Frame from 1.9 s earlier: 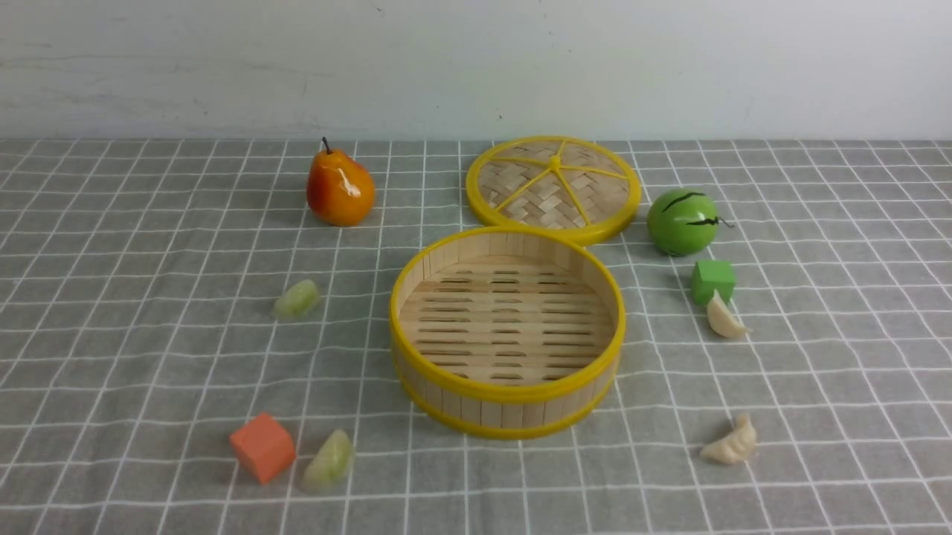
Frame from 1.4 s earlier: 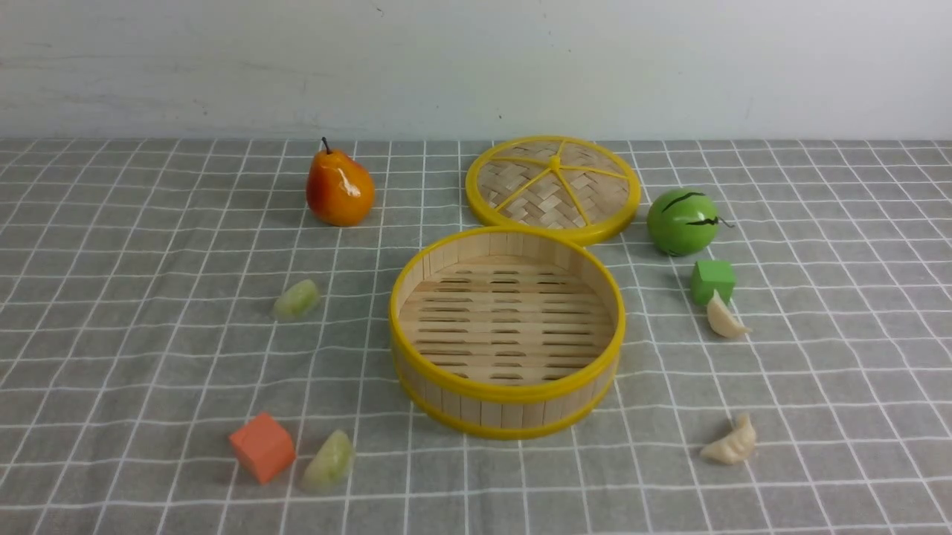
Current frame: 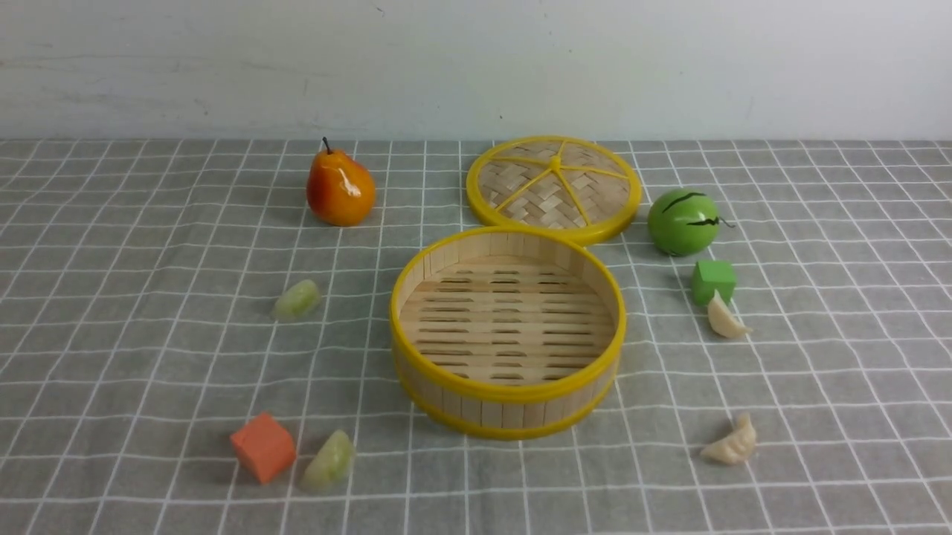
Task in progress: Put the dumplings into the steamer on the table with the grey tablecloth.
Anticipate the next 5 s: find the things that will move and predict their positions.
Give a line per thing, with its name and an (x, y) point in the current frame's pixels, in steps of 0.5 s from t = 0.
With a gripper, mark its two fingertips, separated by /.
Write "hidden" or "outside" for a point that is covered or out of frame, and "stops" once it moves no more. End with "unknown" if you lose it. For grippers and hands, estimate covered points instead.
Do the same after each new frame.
green dumpling: (297, 300) (297, 300) (297, 300) (297, 302) (355, 283) (463, 279) (472, 295) (472, 296) hidden hidden hidden
green dumpling: (330, 461) (330, 461) (330, 461) (330, 461) (330, 461) (330, 461) (330, 461) (330, 461) (373, 428) (426, 387) (479, 346)
robot's left gripper: outside (162, 287)/(162, 287) (266, 253)/(310, 255) (287, 285)/(330, 298) (310, 284)/(336, 285) (479, 264)/(499, 262) (446, 290)/(503, 281) (319, 420)/(370, 423) (339, 461)/(366, 467) (466, 278)/(493, 270) (478, 327)/(504, 323)
robot's right gripper: outside outside (828, 415)/(831, 414) (823, 407)/(827, 405) (820, 399)/(824, 397) (806, 397)/(811, 396) (799, 398)/(805, 397) (794, 402)/(802, 401) (794, 405)/(801, 403) (792, 402)/(801, 400) (785, 402)/(796, 400)

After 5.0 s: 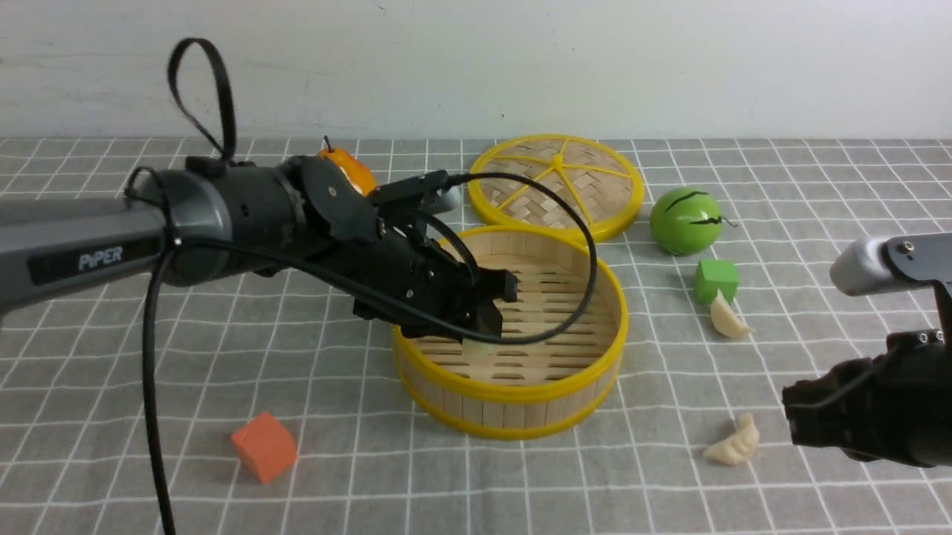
white dumpling: (724, 317) (724, 317) (724, 317) (725, 318) (688, 292) (579, 282) (558, 294) (565, 288) stops
white dumpling: (732, 443) (732, 443) (732, 443) (732, 443) (732, 443) (732, 443) (732, 443) (732, 443) (726, 445) (684, 390) (632, 358)
robot's left gripper: (478, 327)/(504, 323) (443, 316)/(500, 309) (340, 183)/(370, 186) (112, 479)/(112, 479) (30, 531)/(31, 531) (41, 510)/(41, 510) (40, 509)/(40, 509) (41, 507)/(41, 507) (45, 507)/(47, 508) (46, 515)/(49, 516) (50, 504)/(54, 504)
robot's right gripper: (785, 402)/(796, 400) (790, 412)/(806, 409) (745, 329)/(799, 326) (698, 313)/(738, 309) (703, 317)/(725, 315) (536, 259)/(553, 259) (511, 275)/(551, 279) (725, 233)/(775, 235) (711, 419)/(757, 435) (693, 439)/(714, 440) (541, 281)/(559, 276)

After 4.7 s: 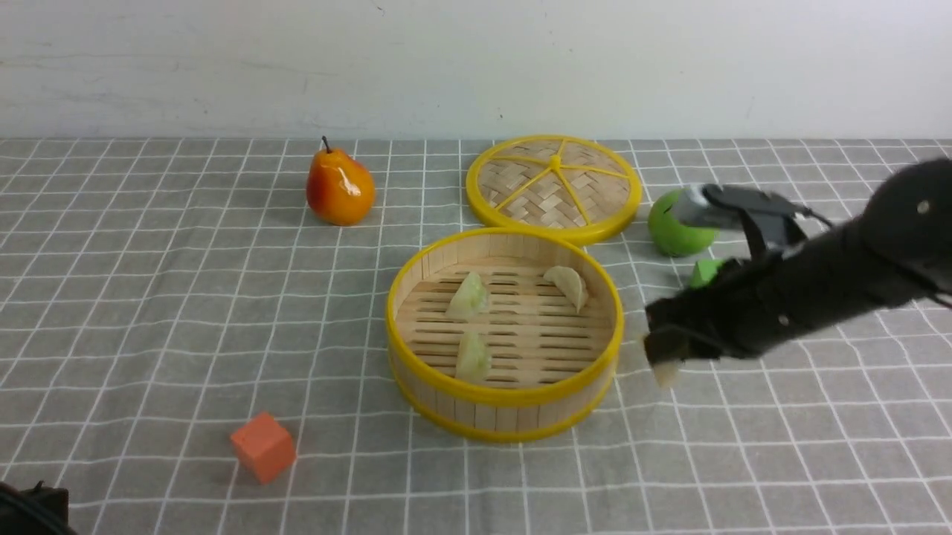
white dumpling: (663, 363) (611, 355) (559, 346) (549, 345) stops
robot's left gripper: (50, 504)/(53, 504) (50, 503)/(54, 504) (50, 503)/(54, 503) (48, 502)/(53, 503) (47, 502)/(54, 503) (45, 502)/(55, 504) (43, 506)/(55, 508) (41, 506)/(56, 508) (40, 506)/(57, 509) (40, 506)/(58, 509) outside
robot's right gripper: (651, 354)/(671, 354) (541, 326)/(559, 320) (548, 277)/(588, 259) outside (909, 357)/(910, 357) outside outside outside outside stops

